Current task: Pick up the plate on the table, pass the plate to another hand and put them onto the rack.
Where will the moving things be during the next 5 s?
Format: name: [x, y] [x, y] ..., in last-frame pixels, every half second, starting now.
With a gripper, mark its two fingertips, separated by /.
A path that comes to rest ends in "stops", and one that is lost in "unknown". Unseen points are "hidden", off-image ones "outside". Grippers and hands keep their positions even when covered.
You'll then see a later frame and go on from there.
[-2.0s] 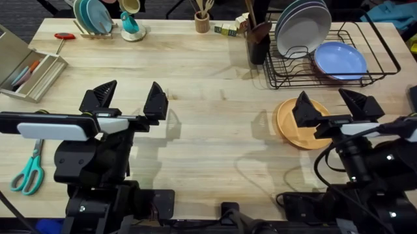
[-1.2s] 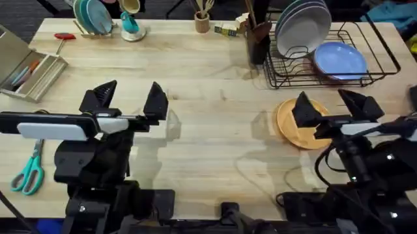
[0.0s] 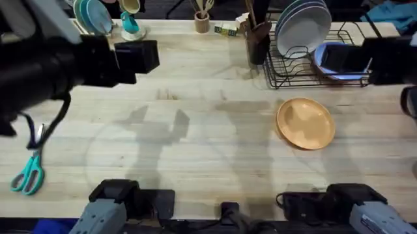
robot's left gripper: [100, 46]/[146, 47] [114, 58]/[154, 59] [127, 61]/[164, 61] [177, 46]/[214, 53] [236, 69]/[270, 82] [258, 87]/[290, 100] [266, 96]/[300, 103] [264, 103]/[297, 107] [260, 109]/[291, 113] [263, 115]/[293, 121] [271, 117]/[285, 120]
robot's right gripper: [328, 50]/[371, 49] [327, 48]/[370, 45] [340, 47]/[388, 45] [366, 60]/outside [369, 60]/outside [370, 60]/outside [370, 60]/outside [370, 59]/outside [369, 60]/outside [366, 59]/[416, 64] [367, 57]/outside

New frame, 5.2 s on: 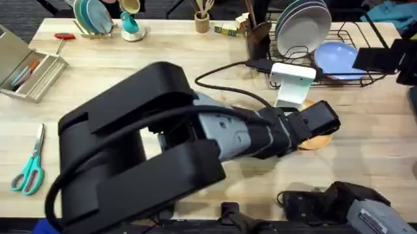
orange plate: [304, 124] [300, 125] [295, 127] hidden hidden [250, 51] [246, 50] [243, 49] [242, 49] stops
robot's left gripper: [275, 118]/[281, 119] [282, 114]/[282, 114] [288, 100]/[288, 100] [273, 85]/[273, 85] [249, 48]/[249, 48] [222, 24]/[222, 24] [213, 17]/[213, 17] [212, 19]/[212, 19] [212, 19]/[212, 19] [211, 19]/[211, 19] [207, 19]/[207, 19]
robot's right gripper: [367, 57]/outside [364, 56]/[415, 61] [365, 54]/[416, 58] [367, 53]/outside [348, 53]/[388, 63] [321, 48]/[344, 57] [301, 51]/[320, 57] [267, 54]/[284, 58] [252, 60]/[268, 62] [259, 61]/[261, 61] [260, 61]/[260, 61]

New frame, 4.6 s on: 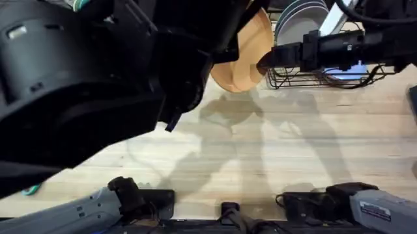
orange plate: [240, 49] [239, 48] [236, 56] [235, 59] [236, 59] [238, 61] [240, 62] [243, 66] [264, 49] [295, 25] [343, 1]
robot's left gripper: [210, 19]/[210, 19] [206, 20]/[206, 20] [183, 24]/[228, 13] [160, 18]/[211, 3] [113, 10]/[166, 3] [98, 7]/[151, 15] [91, 17]/[138, 20] [118, 24]/[158, 30] [131, 39]/[166, 45] [132, 45]/[167, 52] [132, 45]/[167, 53]
robot's right gripper: [259, 61]/[261, 61] [260, 61]/[260, 61] [260, 61]/[260, 61] [260, 61]/[260, 61] [265, 61]/[265, 61] [267, 61]/[267, 61] [269, 61]/[269, 61] [270, 62]/[270, 62] [290, 49]/[290, 49] [332, 15]/[332, 15] outside

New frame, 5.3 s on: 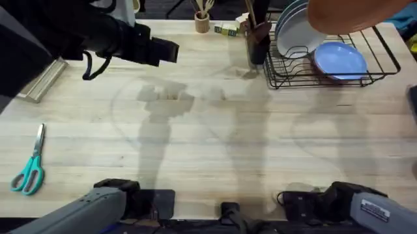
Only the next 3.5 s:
orange plate: [360, 0] [362, 0] [344, 3] [330, 14] [316, 26] [307, 33] [304, 36] [304, 36]
robot's right gripper: outside outside outside outside [331, 2]/[331, 2] [321, 14]/[322, 10] [313, 27]/outside [330, 16]/outside

